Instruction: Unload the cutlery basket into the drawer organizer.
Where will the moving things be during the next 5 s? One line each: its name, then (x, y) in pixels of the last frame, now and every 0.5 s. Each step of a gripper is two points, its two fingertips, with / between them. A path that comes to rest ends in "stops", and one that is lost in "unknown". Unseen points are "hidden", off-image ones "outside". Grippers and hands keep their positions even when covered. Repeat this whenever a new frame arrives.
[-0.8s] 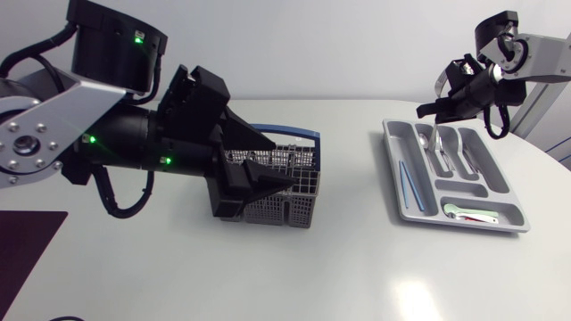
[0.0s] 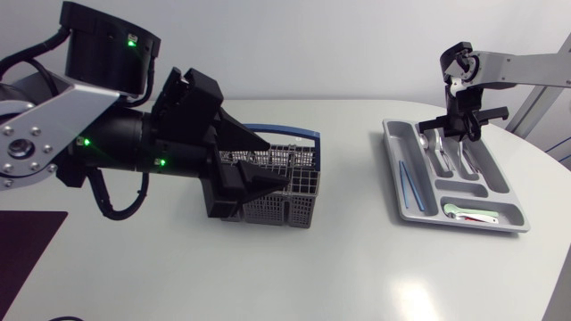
robot's left gripper: (269, 155)/(290, 197) (280, 163)/(301, 210) (281, 166)/(303, 213) (280, 165)/(302, 212) (279, 164)/(301, 212) (262, 145)/(286, 192) (201, 135)/(227, 170) (174, 161)/(199, 189) (192, 178)/(213, 203) (201, 177)/(221, 204) (200, 176)/(221, 202)
robot's right gripper: (460, 142)/(460, 142) (468, 147)/(468, 147) (453, 150)/(453, 150) (440, 150)/(463, 152) (429, 132)/(468, 133) (391, 132)/(432, 131) (358, 148)/(394, 140) (320, 193)/(349, 174) (310, 209)/(337, 189) (315, 204)/(343, 185) (315, 197)/(342, 180)

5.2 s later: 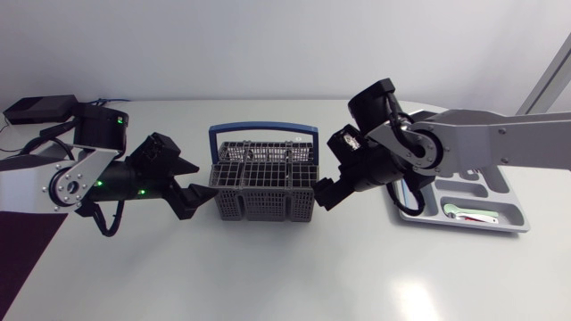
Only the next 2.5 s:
robot's left gripper: (200, 175)/(221, 201) (187, 156)/(211, 185) (142, 155)/(177, 185) (102, 158)/(147, 186) (79, 166)/(129, 186) (67, 174)/(120, 188)
robot's right gripper: (316, 197)/(343, 180) (335, 176)/(367, 157) (389, 163)/(428, 147) (417, 167)/(463, 152) (444, 170)/(497, 158) (450, 184)/(505, 173)

